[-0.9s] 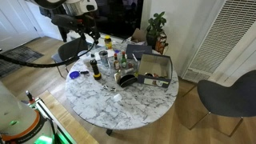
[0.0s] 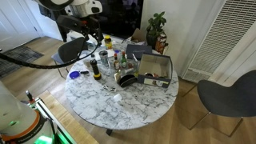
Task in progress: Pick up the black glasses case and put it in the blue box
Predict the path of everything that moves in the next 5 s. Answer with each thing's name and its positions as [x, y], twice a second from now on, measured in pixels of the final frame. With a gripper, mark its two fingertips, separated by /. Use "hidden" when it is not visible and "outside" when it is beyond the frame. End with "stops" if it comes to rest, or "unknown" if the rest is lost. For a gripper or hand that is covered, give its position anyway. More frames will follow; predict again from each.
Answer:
black glasses case: [128, 81] [128, 81] [128, 81] [128, 81] [128, 81] [128, 81] [128, 81] [127, 80] [128, 76] [131, 70] [134, 65]
gripper: [100, 45]/[89, 41] [111, 62]/[101, 55] [121, 70]/[113, 64] [124, 72]/[117, 65] [126, 77]/[119, 71] [129, 83]/[123, 76] [131, 84]/[127, 80] [130, 84]/[130, 83] [130, 83]/[130, 83] [129, 77]/[129, 76] [133, 71]/[133, 70]

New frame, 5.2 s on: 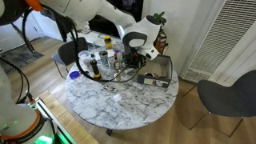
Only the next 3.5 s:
black glasses case: [136, 62] [138, 61] [146, 55] [151, 57] [152, 61] [152, 66] [150, 69] [149, 72]
gripper: [135, 69]/[135, 68] [136, 69]/[135, 68] [147, 62]/[147, 61] [149, 64]/[149, 63] [150, 67]/[150, 67] [149, 71]/[149, 70] [148, 72]/[149, 70] [156, 68]/[156, 63]

